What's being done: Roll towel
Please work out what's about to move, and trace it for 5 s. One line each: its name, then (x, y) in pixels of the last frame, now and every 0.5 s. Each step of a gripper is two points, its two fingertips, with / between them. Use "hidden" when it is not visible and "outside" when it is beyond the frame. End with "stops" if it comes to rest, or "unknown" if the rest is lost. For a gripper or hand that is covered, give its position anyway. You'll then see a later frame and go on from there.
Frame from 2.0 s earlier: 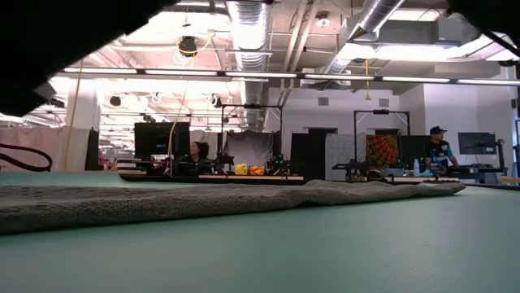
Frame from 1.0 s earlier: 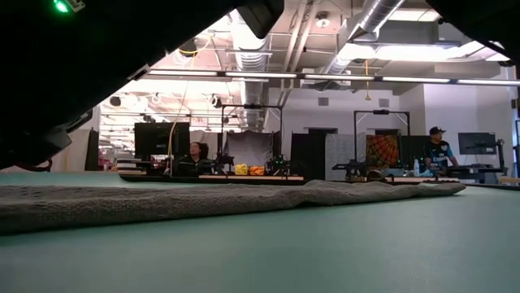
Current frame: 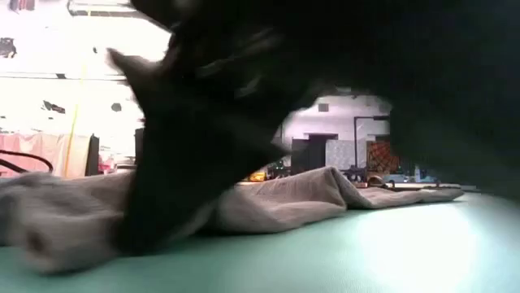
grey woven towel: (199, 208) (206, 213) (203, 221) (203, 221) (203, 220) (254, 169) (305, 118) (346, 99) (352, 98) (346, 108) (341, 126)
right gripper: (134, 254)/(118, 243) (304, 269)/(284, 245) (341, 289)/(314, 259) (341, 289)/(314, 259) (341, 289)/(314, 259) outside outside outside outside outside outside

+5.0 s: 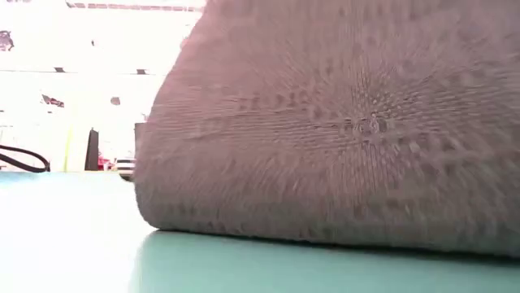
grey woven towel: (341, 126) (344, 131) (322, 133) (387, 132) (384, 142) (392, 155) (390, 172) (389, 183) (386, 199) stops
left gripper: outside outside outside outside outside (315, 55)/(321, 50) (314, 103)/(320, 99) (316, 131)/(322, 128) (311, 136)/(316, 133) (299, 117)/(313, 133) outside
right gripper: outside outside outside outside outside (465, 68)/(458, 63) (457, 109)/(450, 105) (455, 133)/(449, 129) (456, 141)/(447, 135) (443, 138)/(431, 131) outside

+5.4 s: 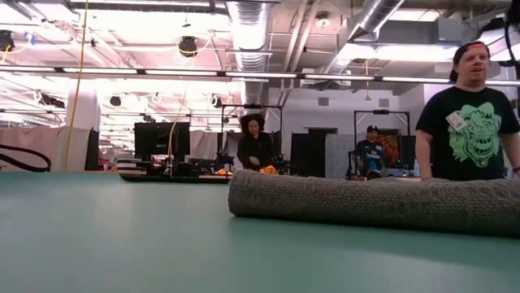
left gripper: outside outside outside outside outside outside (324, 77)/(333, 59) (324, 175)/(330, 165) (314, 208)/(317, 202) stops

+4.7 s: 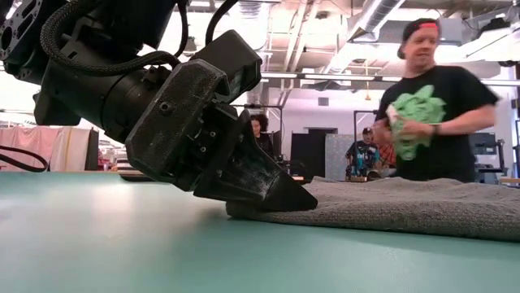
grey woven towel: (386, 208) (386, 208) (386, 208) (386, 208) (386, 208) (386, 208) (386, 208) (384, 203) (367, 175) (376, 151) (389, 160)
left gripper: (314, 208)/(317, 202) (314, 208)/(317, 202) (314, 208)/(317, 202) (355, 142)/(358, 132) (311, 163)/(330, 145) (258, 203)/(290, 176) (257, 220)/(278, 189) (246, 204)/(250, 181) (207, 138)/(212, 120) (229, 129)/(234, 115) (257, 142)/(263, 131)

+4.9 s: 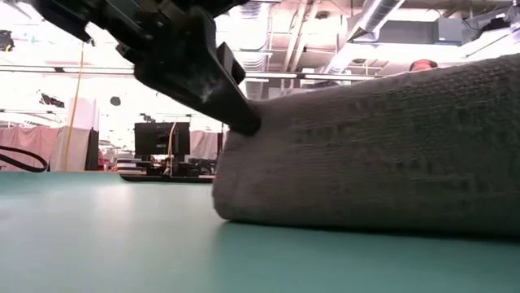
grey woven towel: (386, 155) (400, 183) (400, 189) (408, 183) (408, 183) (408, 184) (408, 184) (408, 185) (408, 190) (409, 196) (410, 198)
left gripper: (253, 133)/(259, 120) (272, 181)/(278, 172) (282, 173)/(288, 164) (279, 159)/(284, 151) outside (327, 133)/(338, 116) (338, 119)/(345, 108) (348, 107)/(355, 98) (363, 164)/(373, 151) (366, 179)/(372, 169) (353, 197)/(360, 192)

